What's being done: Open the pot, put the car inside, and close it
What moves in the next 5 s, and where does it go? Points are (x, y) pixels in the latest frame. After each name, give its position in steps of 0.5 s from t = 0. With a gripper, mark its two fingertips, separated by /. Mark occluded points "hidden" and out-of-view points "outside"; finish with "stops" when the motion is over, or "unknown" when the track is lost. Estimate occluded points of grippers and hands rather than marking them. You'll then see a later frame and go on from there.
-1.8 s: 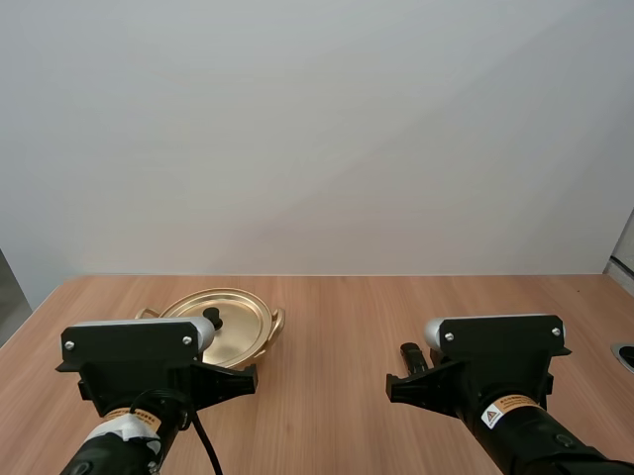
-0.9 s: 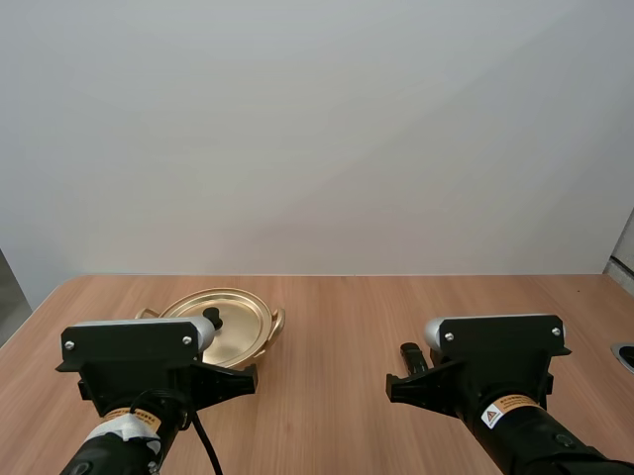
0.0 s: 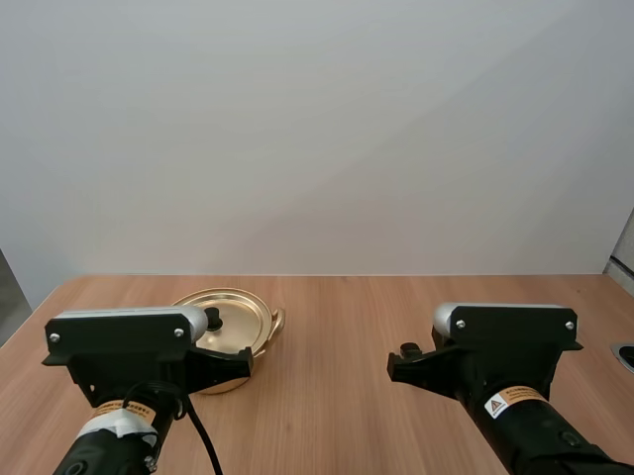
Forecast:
robot's left gripper: (189, 316)/(189, 316) (122, 188)/(122, 188) (132, 164)/(132, 164) (177, 180)/(177, 180) (210, 257)/(210, 257) (189, 283)/(223, 295) (183, 293)/(225, 308) (188, 308)/(227, 322) (191, 308)/(228, 322) (195, 309)/(229, 322) (197, 312)/(226, 323)
robot's right gripper: (440, 332)/(440, 332) (472, 257)/(472, 257) (519, 175)/(519, 175) (529, 127)/(529, 127) (464, 223)/(464, 223) (443, 276)/(443, 276) stops

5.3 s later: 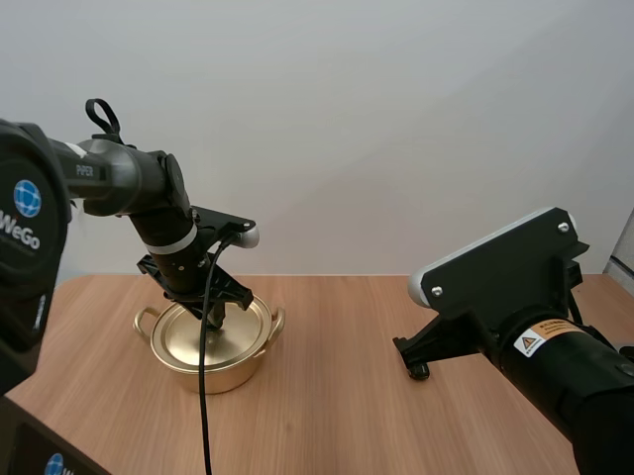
gold pot lid with black knob: (212, 330) (216, 289) (196, 164) (157, 0) hidden hidden hidden hidden hidden hidden hidden
black toy car: (415, 361) (415, 361) (415, 361) (415, 361) (415, 361) (415, 361) (415, 361) (411, 364) (382, 319) (307, 294) (215, 298)
robot's left gripper: (203, 313)/(219, 319) (204, 286)/(220, 292) (198, 144)/(220, 151) outside outside outside outside outside outside outside outside
robot's right gripper: (443, 278)/(443, 278) (443, 278)/(443, 278) (436, 289)/(436, 289) (422, 283)/(422, 283) (395, 328)/(430, 314) (402, 350)/(436, 337) (399, 364)/(430, 352) (407, 365)/(420, 359) (385, 317)/(399, 312) (291, 263)/(304, 255) (219, 306)/(229, 294)

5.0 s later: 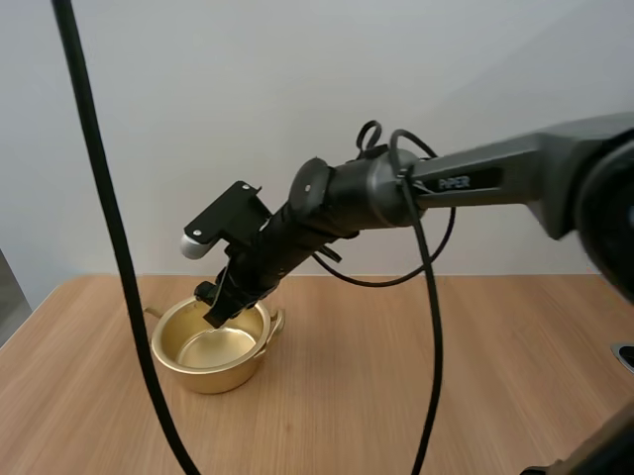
gold pot lid with black knob: hidden hidden hidden hidden hidden (151, 0) (171, 95) (206, 252) (216, 302) (217, 318) (216, 328)
black toy car: (215, 298) (219, 326) (223, 343) (224, 344) (225, 345) (225, 345) (225, 345) (225, 345) (225, 345) (225, 345) hidden
robot's left gripper: outside outside outside outside outside outside (136, 37)/(169, 51) (194, 233)/(214, 241) (208, 282)/(225, 288) (208, 304)/(225, 310) (208, 309)/(225, 315)
robot's right gripper: (219, 306)/(229, 294) (220, 331)/(228, 320) (224, 347)/(232, 336) (216, 354)/(233, 331) (207, 325)/(227, 299) (267, 208)/(267, 208) (400, 126)/(400, 126) (435, 95)/(435, 95) (448, 98)/(448, 98) stops

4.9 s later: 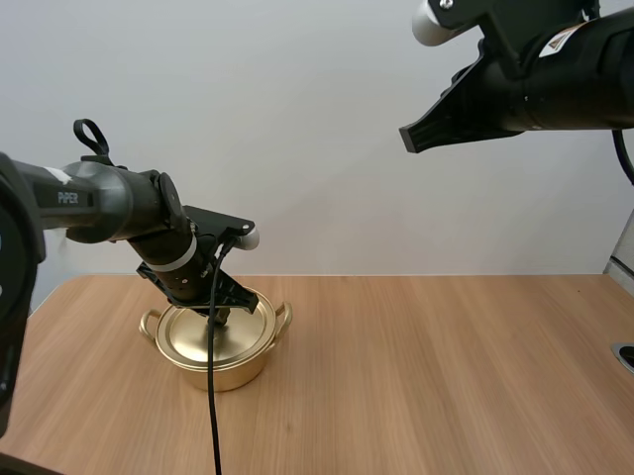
robot's left gripper: (208, 309)/(225, 315) (199, 303)/(233, 315) (183, 213)/(234, 212) (123, 207)/(191, 212) (120, 283)/(185, 286) (159, 285)/(213, 290) (160, 328)/(211, 328) (160, 329)/(211, 329) stops
robot's right gripper: (448, 101)/(448, 101) (448, 102)/(448, 102) (438, 143)/(438, 143) (435, 217)/(435, 217) (438, 209)/(438, 209) (432, 222)/(432, 222) (430, 225)/(430, 225) (425, 239)/(425, 239) (428, 289)/(428, 289) (437, 318)/(437, 318) (436, 342)/(436, 342)

